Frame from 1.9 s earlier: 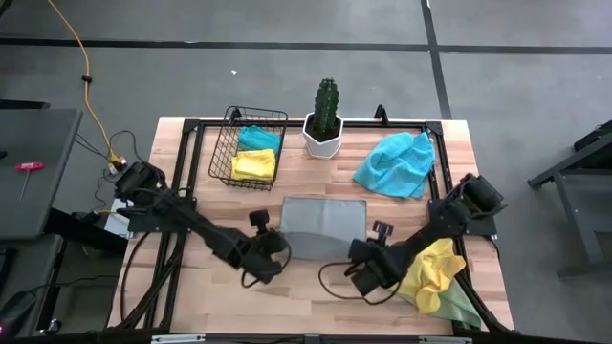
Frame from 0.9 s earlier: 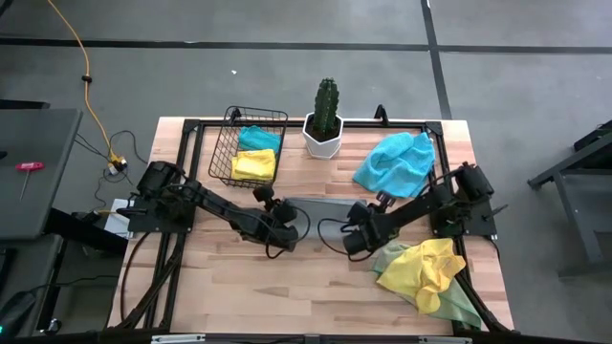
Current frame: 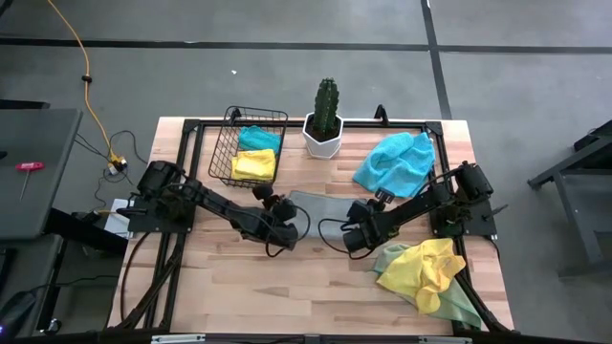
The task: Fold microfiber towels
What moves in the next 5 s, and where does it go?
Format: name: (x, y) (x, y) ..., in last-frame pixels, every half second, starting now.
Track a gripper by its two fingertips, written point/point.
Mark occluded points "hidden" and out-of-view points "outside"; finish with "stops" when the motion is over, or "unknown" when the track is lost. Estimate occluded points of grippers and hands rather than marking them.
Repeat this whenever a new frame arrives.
robot's left gripper: (284, 194)/(286, 197) (281, 192)/(284, 198) (315, 209)/(316, 217) (291, 180)/(293, 186) (300, 179)/(301, 186) (316, 176)/(314, 183) (302, 170)/(302, 176) (290, 174)/(289, 180) (293, 183)/(295, 189) (293, 182)/(295, 187) (290, 187)/(292, 193)
robot's right gripper: (367, 204)/(369, 201) (377, 200)/(384, 191) (376, 206)/(384, 196) (374, 209)/(382, 199) (373, 209)/(381, 199) (372, 210)/(379, 200) stops

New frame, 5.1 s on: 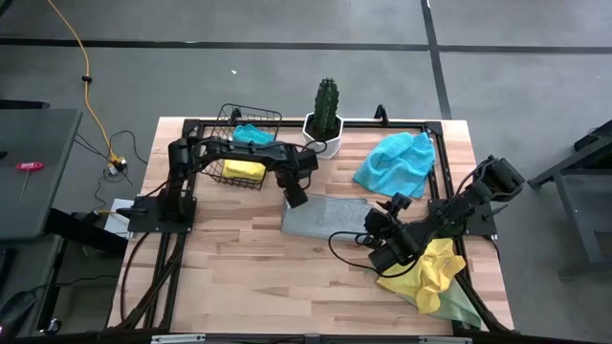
robot's left gripper: (289, 188)/(291, 193) (290, 192)/(291, 193) (291, 194)/(291, 194) (287, 208)/(287, 208) (278, 214)/(278, 214) (286, 207)/(286, 207) (290, 202)/(290, 202) (290, 204)/(290, 204) stops
robot's right gripper: (369, 213)/(376, 203) (369, 213)/(376, 203) (369, 213)/(376, 203) (369, 213)/(376, 203) (370, 211)/(377, 200) (370, 210)/(378, 200) (361, 207)/(365, 197) (350, 205)/(352, 194) (350, 199)/(351, 191) stops

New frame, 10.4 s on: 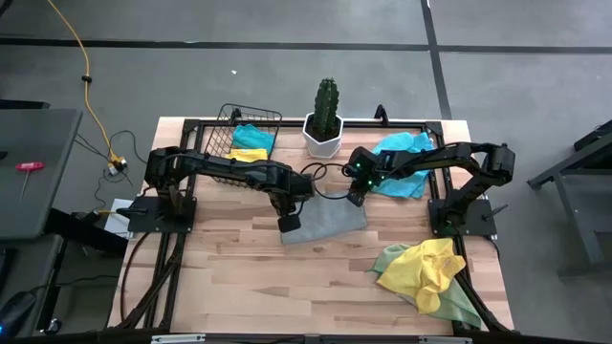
robot's left gripper: (288, 211)/(288, 211) (286, 207)/(286, 207) (287, 211)/(287, 211) (281, 209)/(281, 209) (279, 203)/(279, 203) (279, 200)/(279, 201) (275, 191)/(277, 197) (294, 216)/(294, 225) (291, 236)/(291, 244) (286, 247)/(286, 255) (289, 250)/(288, 257)
robot's right gripper: (350, 191)/(351, 189) (350, 186)/(350, 186) (360, 196)/(360, 196) (365, 197)/(365, 197) (364, 193)/(364, 193) (361, 192)/(361, 192) (358, 188)/(362, 183) (357, 204)/(362, 192) (350, 221)/(353, 208) (354, 228)/(355, 215) (354, 228)/(355, 215)

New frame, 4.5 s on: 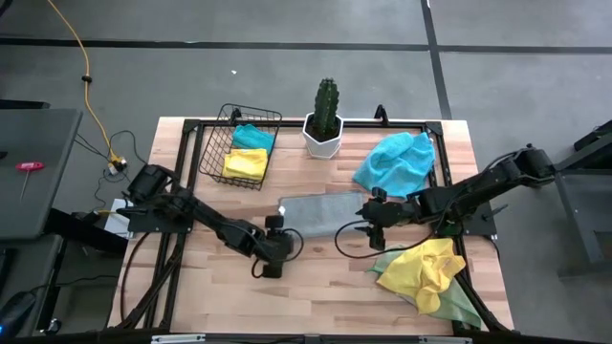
grey microfiber towel: (323, 215) (323, 215) (323, 215) (322, 215) (322, 217) (323, 221) (323, 237) (322, 250) (322, 245) stops
robot's left gripper: (286, 247)/(286, 255) (289, 250)/(288, 257) (290, 235)/(290, 242) (287, 241)/(287, 247) (286, 240)/(286, 247) (281, 246)/(281, 252) (276, 264)/(276, 264) (278, 258)/(278, 258) (281, 236)/(281, 236) (280, 231)/(281, 233) (265, 210)/(268, 220)
robot's right gripper: (354, 228)/(355, 215) (354, 228)/(355, 215) (354, 229)/(355, 216) (357, 238)/(357, 225) (361, 234)/(361, 225) (362, 234)/(362, 234) (364, 256)/(364, 255) (360, 259)/(360, 259) (360, 241)/(360, 241) (358, 239)/(359, 236) (367, 227)/(374, 215)

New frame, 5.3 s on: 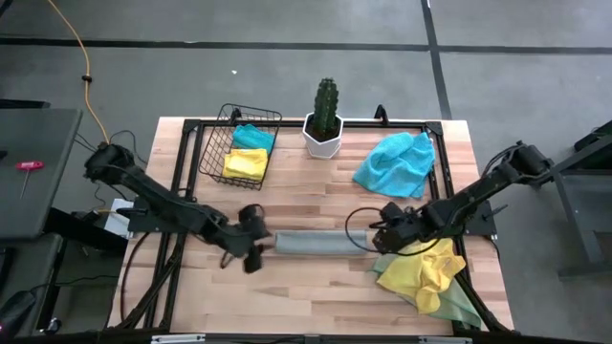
grey microfiber towel: (321, 243) (320, 243) (317, 243) (313, 242) (313, 242) (314, 242) (314, 241) (314, 240) (313, 239) (309, 239) (307, 240)
robot's left gripper: (271, 237)/(272, 247) (267, 237)/(267, 246) (269, 235)/(270, 244) (271, 235)/(272, 243) (277, 239)/(277, 248) (285, 240)/(286, 245) stops
robot's right gripper: (374, 236)/(384, 228) (360, 244)/(370, 239) (349, 250)/(358, 245) (348, 244)/(354, 240) (354, 240)/(354, 240) (356, 242)/(356, 241) (362, 235)/(362, 235) (359, 236)/(359, 236) (344, 238)/(344, 238) (336, 232)/(336, 232) (324, 237)/(324, 237)

